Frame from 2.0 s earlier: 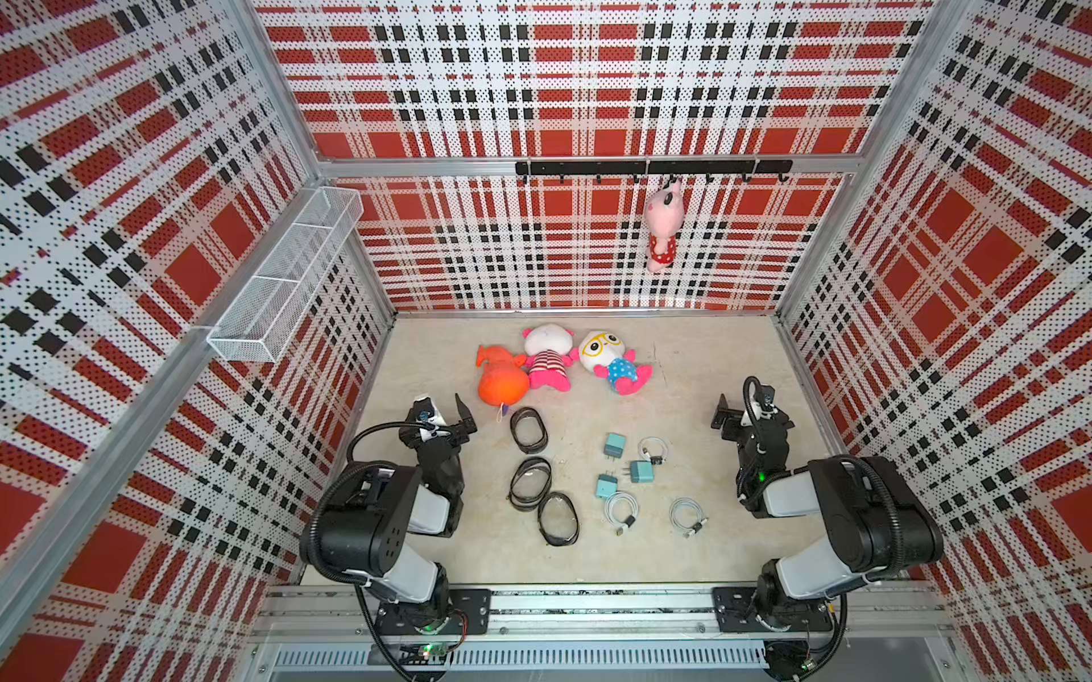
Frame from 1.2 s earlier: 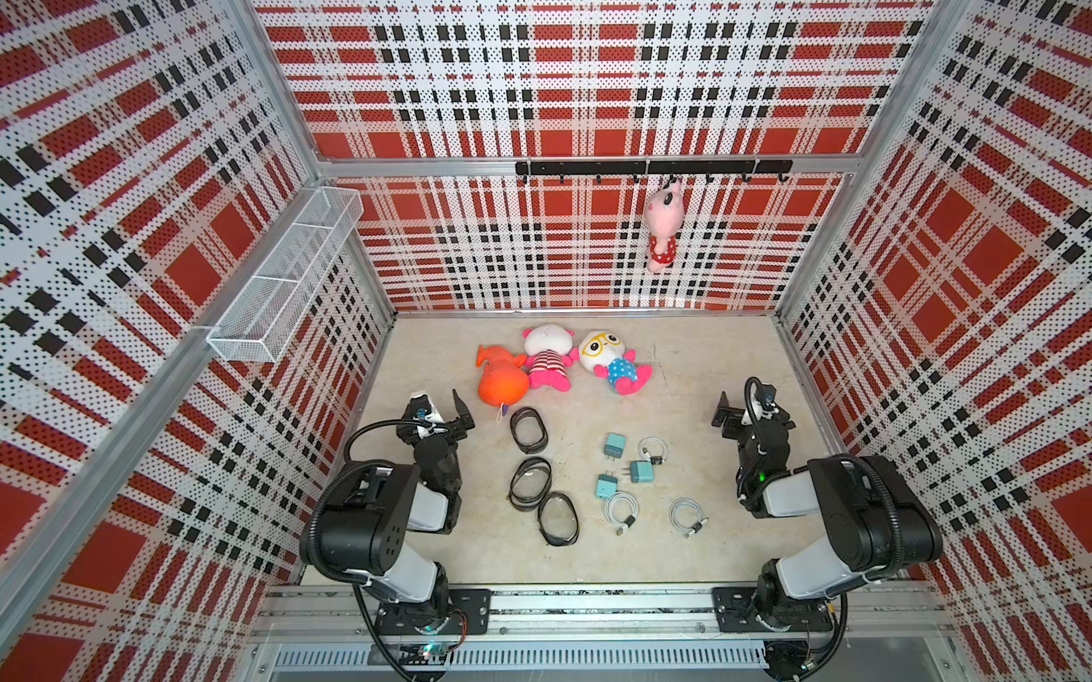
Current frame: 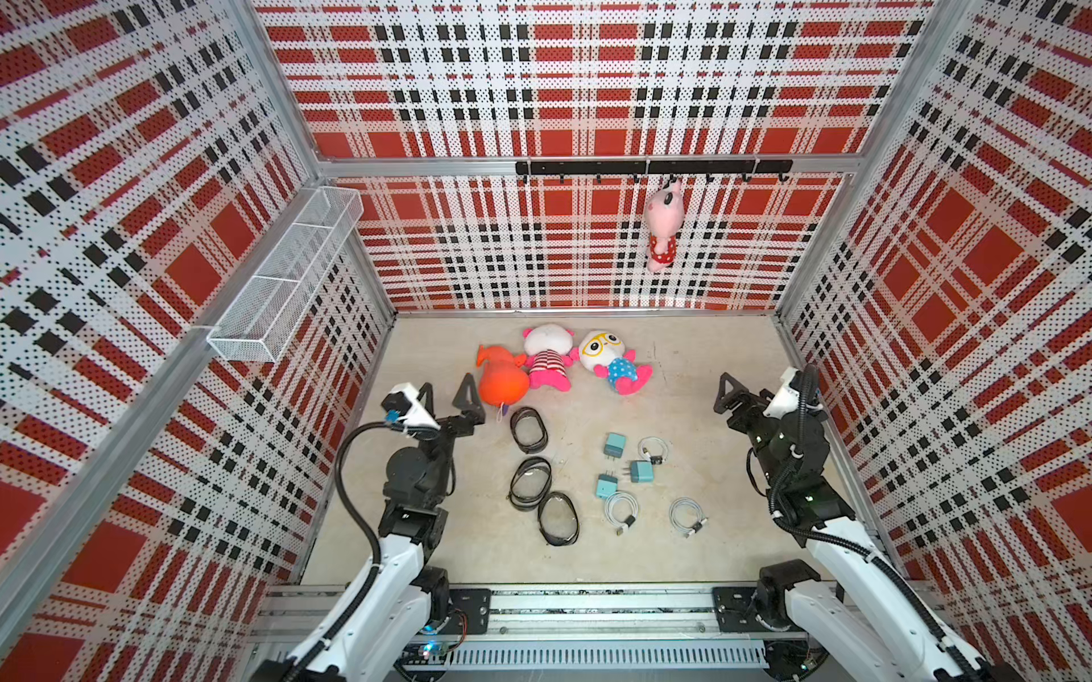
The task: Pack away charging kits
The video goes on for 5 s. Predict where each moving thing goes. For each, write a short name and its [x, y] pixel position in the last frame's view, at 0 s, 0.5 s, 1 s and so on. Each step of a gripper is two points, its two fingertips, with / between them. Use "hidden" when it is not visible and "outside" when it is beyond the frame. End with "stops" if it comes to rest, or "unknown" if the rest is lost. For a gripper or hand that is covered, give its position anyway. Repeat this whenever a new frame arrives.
robot's left gripper: [432, 383]/[472, 375] [422, 402]/[446, 378] [426, 422]/[451, 396] [532, 387]/[567, 372] [523, 404]/[549, 395] [524, 415]/[550, 407] [525, 423]/[549, 417] [529, 423]/[540, 420] [530, 423]/[533, 422] [541, 418]/[542, 417] [563, 408]/[564, 408]
robot's right gripper: [723, 375]/[760, 391] [672, 401]/[706, 409] [663, 403]/[696, 408] [661, 411]/[694, 418] [661, 417]/[694, 425] [658, 421]/[691, 429] [657, 424]/[689, 431] [657, 425]/[689, 432] [657, 425]/[688, 433] [665, 427]/[694, 436] [665, 449]/[687, 456]

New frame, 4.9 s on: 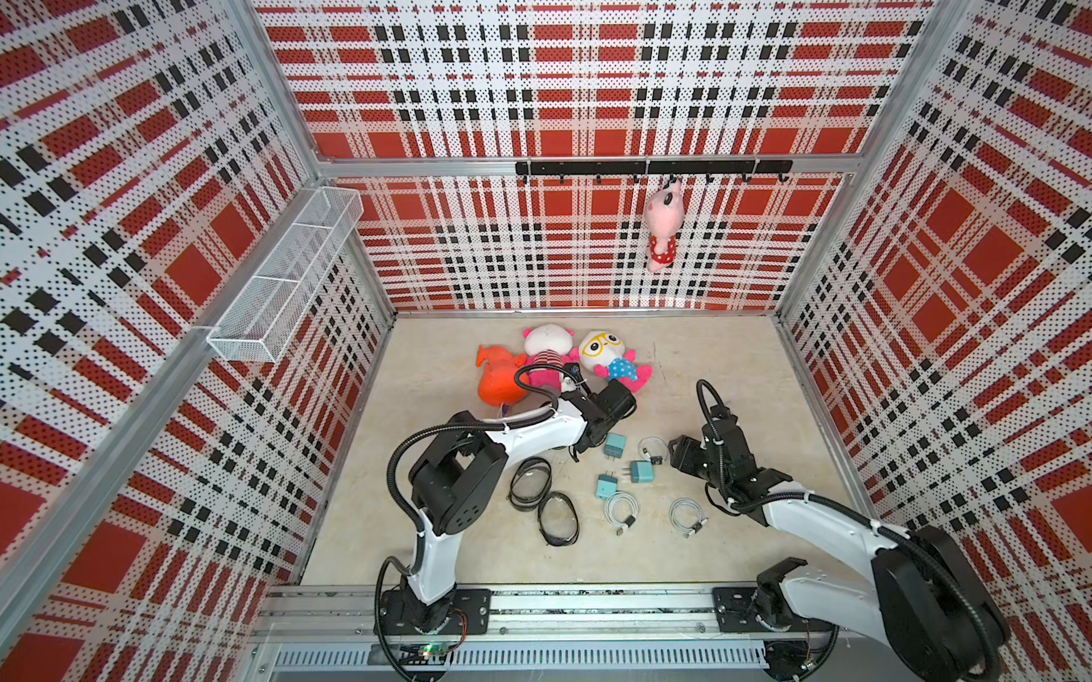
clear pouch with black zipper rim: [529, 428] [530, 428] [532, 427] [534, 426] hidden hidden [581, 422] [583, 424] [582, 424] [578, 423] [573, 421]
robot's left gripper: [558, 412]/[560, 412] [568, 407]/[570, 407] [563, 409]/[565, 409] [564, 406]/[565, 405] [571, 403]/[572, 403] [577, 405]/[579, 405] [588, 406]/[590, 405] [582, 407]/[583, 406] [582, 405]/[584, 405] [577, 408]/[579, 408] [566, 405]/[567, 404]
robot's right gripper: [670, 444]/[692, 452] [659, 448]/[676, 453] [662, 445]/[666, 446] [661, 437]/[664, 438] [619, 413]/[621, 414] [602, 418]/[604, 418] [596, 414]/[597, 414] [595, 417]/[596, 417] [594, 416]/[595, 417] [589, 415]/[602, 419] [606, 418]/[630, 425]

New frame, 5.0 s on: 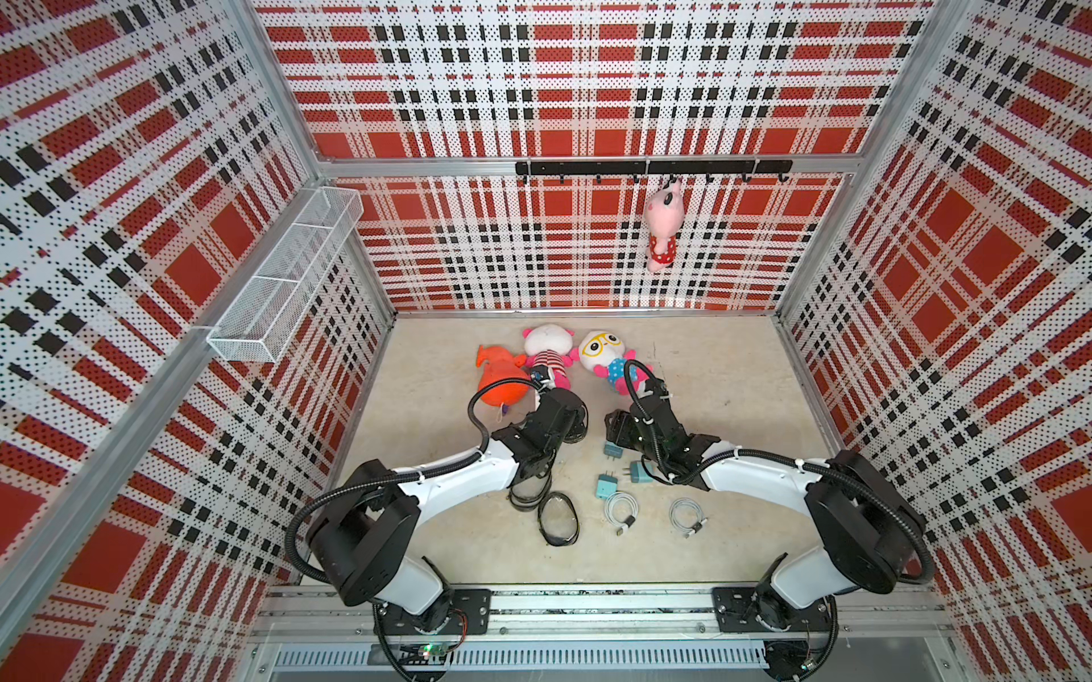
clear pouch with black zipper rim: [573, 421] [568, 423] [569, 423] [572, 425] [576, 425] [585, 426] [594, 426] [599, 427] stops
robot's left gripper: [566, 405]/[567, 404] [558, 407]/[560, 406] [560, 407]/[562, 407] [562, 408]/[563, 407] [567, 407]/[568, 407] [583, 407]/[585, 407] [598, 405]/[599, 405] [606, 408]/[607, 408] stops
robot's right gripper: [606, 418]/[630, 425] [600, 435]/[627, 441] [606, 436]/[624, 440] [607, 443]/[627, 445] [606, 436]/[623, 438] [599, 419]/[615, 421] [592, 424]/[608, 426] [601, 418]/[617, 422] [604, 425]/[619, 430] stops

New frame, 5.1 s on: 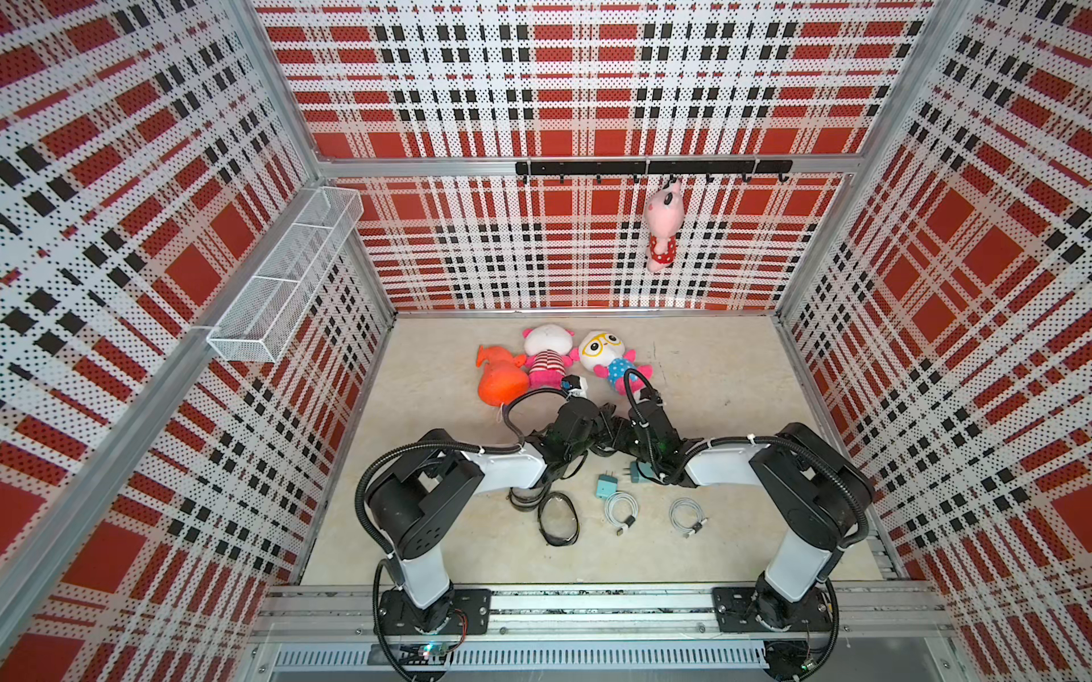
robot's left gripper: [610, 415]/[611, 415] [598, 417]/[614, 412] [572, 421]/[592, 414] [580, 429]/[599, 422] [588, 433]/[605, 427] [593, 436]/[611, 430] [591, 433]/[611, 428] [584, 436]/[610, 428] [580, 435]/[609, 424] [586, 433]/[610, 421] [594, 432]/[615, 422]
robot's right gripper: [601, 426]/[620, 434] [608, 423]/[624, 429] [626, 418]/[633, 421] [618, 431]/[624, 433] [607, 428]/[614, 430] [627, 425]/[638, 429] [623, 425]/[637, 430] [621, 431]/[633, 435] stops

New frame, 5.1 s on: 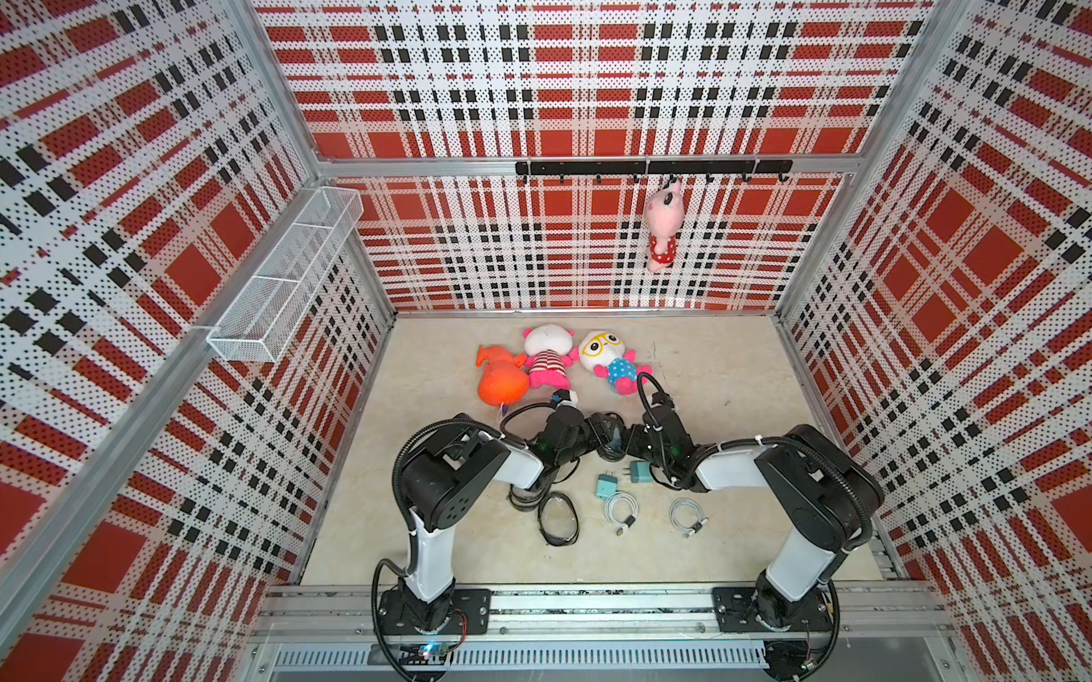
clear pouch with black zipper rim: [607, 436] [611, 436] [614, 435] [614, 434] [611, 432] [611, 419] [624, 385] [620, 411] [614, 409] [608, 407] [600, 406]
teal charger block: [611, 436] [612, 436] [614, 435] [614, 434] [611, 432] [611, 420] [622, 390] [618, 417] [613, 416] [607, 414] [600, 413]
coiled white cable: hidden hidden hidden hidden hidden hidden hidden [620, 405] [613, 404] [606, 402] [598, 401]
robot's left gripper: [595, 432]/[615, 422] [601, 435]/[620, 426] [608, 434]/[624, 428] [610, 433]/[622, 428] [612, 432]/[622, 428] [603, 417]/[612, 412] [622, 377]/[635, 379] [613, 400]/[629, 406] [606, 398]/[622, 404] [600, 396]/[616, 401] [588, 395]/[604, 399]
robot's right gripper: [626, 434]/[627, 434] [626, 433]/[627, 433] [626, 432]/[627, 432] [625, 432]/[626, 432] [625, 432]/[627, 432] [633, 418]/[649, 420] [623, 452]/[645, 437] [611, 463]/[631, 444] [604, 450]/[620, 436] [599, 446]/[609, 437] [592, 454]/[606, 440]

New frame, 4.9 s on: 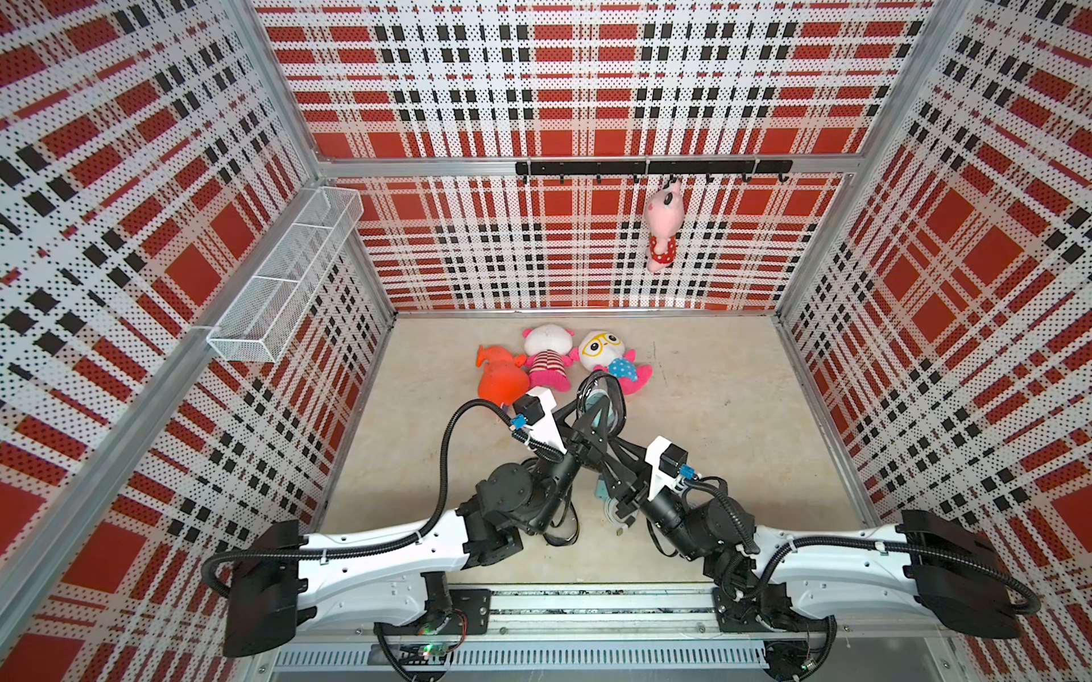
robot's right gripper: [593, 451]/[606, 438] [586, 458]/[598, 445] [589, 453]/[599, 443] [595, 444]/[597, 442] [598, 447]/[600, 445] [607, 441]/[609, 440] [613, 436]/[615, 435] [621, 434]/[622, 432] [618, 436]/[619, 435] [613, 440]/[615, 439] [623, 427]/[624, 426]

